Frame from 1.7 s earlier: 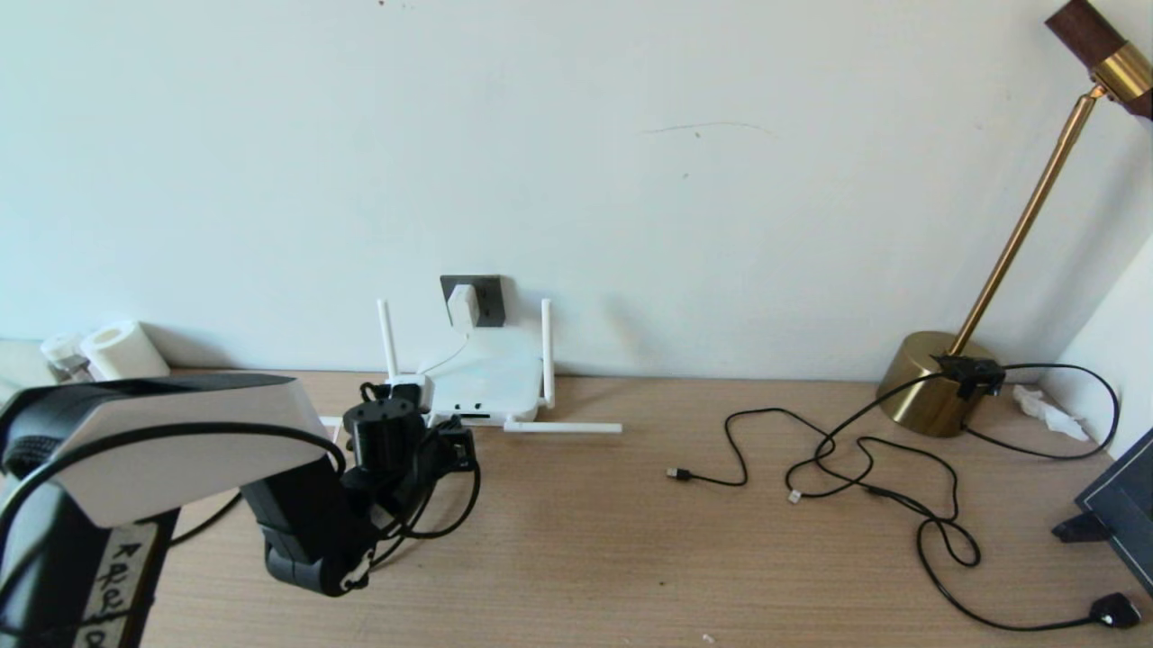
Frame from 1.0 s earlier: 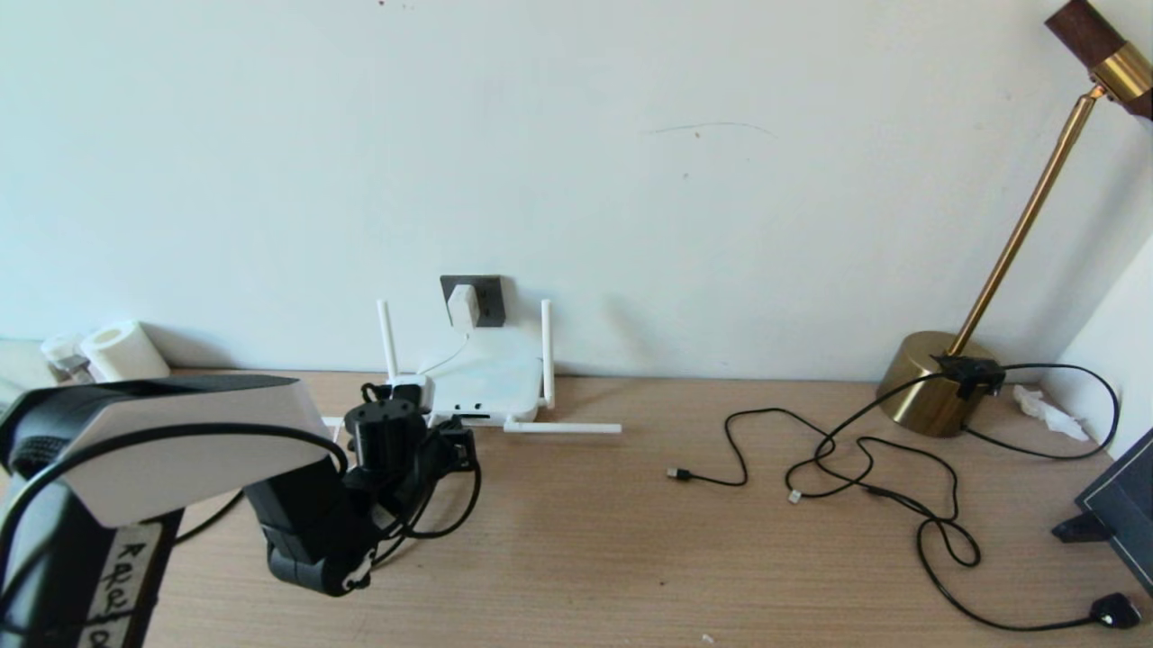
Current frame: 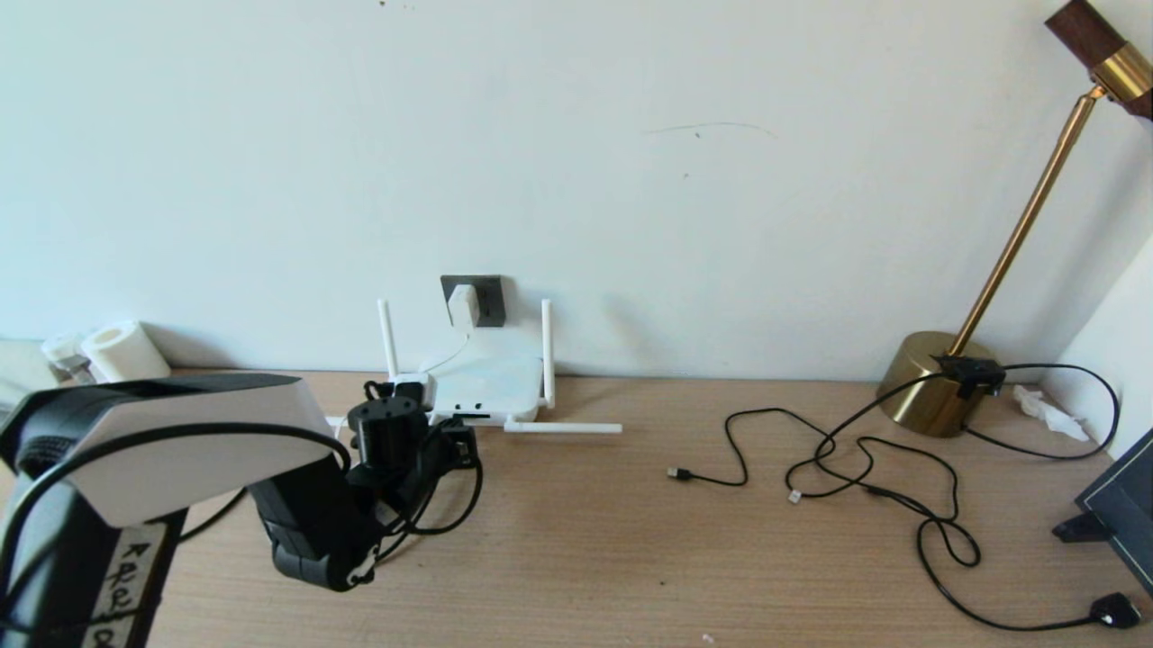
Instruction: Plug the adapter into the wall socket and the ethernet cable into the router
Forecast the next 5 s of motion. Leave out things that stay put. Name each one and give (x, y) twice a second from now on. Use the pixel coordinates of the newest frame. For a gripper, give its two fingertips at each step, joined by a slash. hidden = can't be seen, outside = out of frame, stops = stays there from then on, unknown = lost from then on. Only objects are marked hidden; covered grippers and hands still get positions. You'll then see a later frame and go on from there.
white router with antennas: (477, 387) (477, 387) (477, 387) (477, 387) (477, 389) (477, 393) (467, 394) (459, 405) stops
robot's left gripper: (446, 411)/(451, 411) (447, 410)/(452, 410) (449, 409)/(453, 409) (450, 409)/(455, 409) (448, 412)/(452, 412) (443, 414)/(452, 414) (423, 409)/(469, 409) (408, 413)/(472, 413) (408, 429)/(476, 429) (395, 380)/(474, 379) (338, 322)/(440, 324)

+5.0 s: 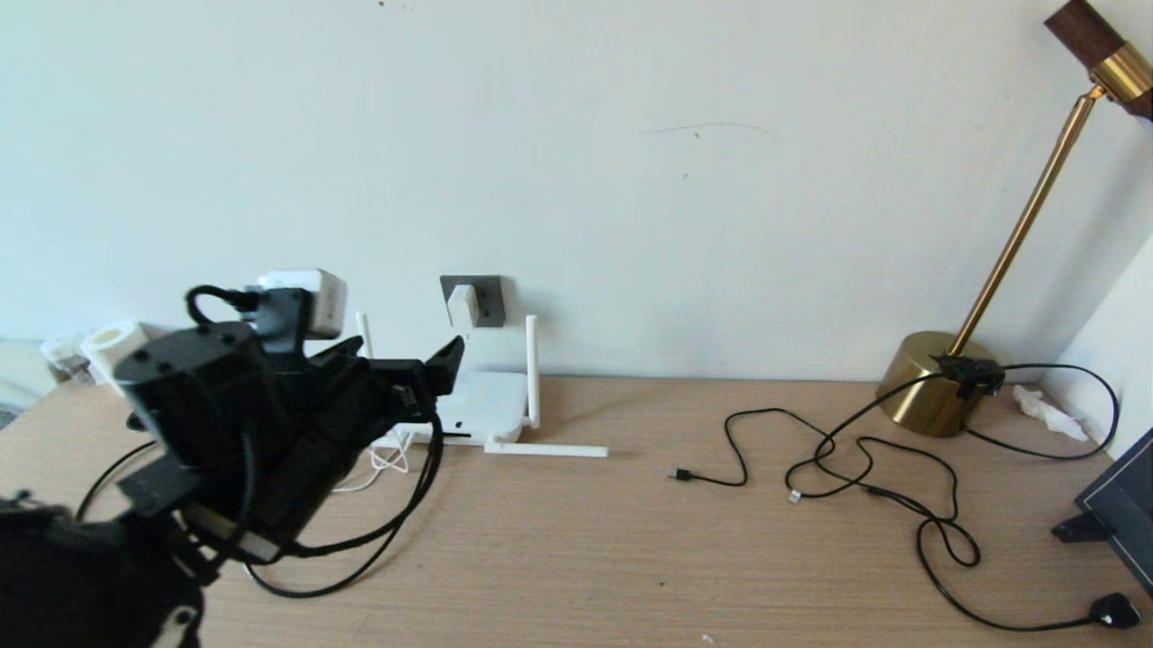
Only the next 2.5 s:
robot's left gripper: (338, 322)/(440, 324) (142, 508)/(279, 529) outside outside outside outside

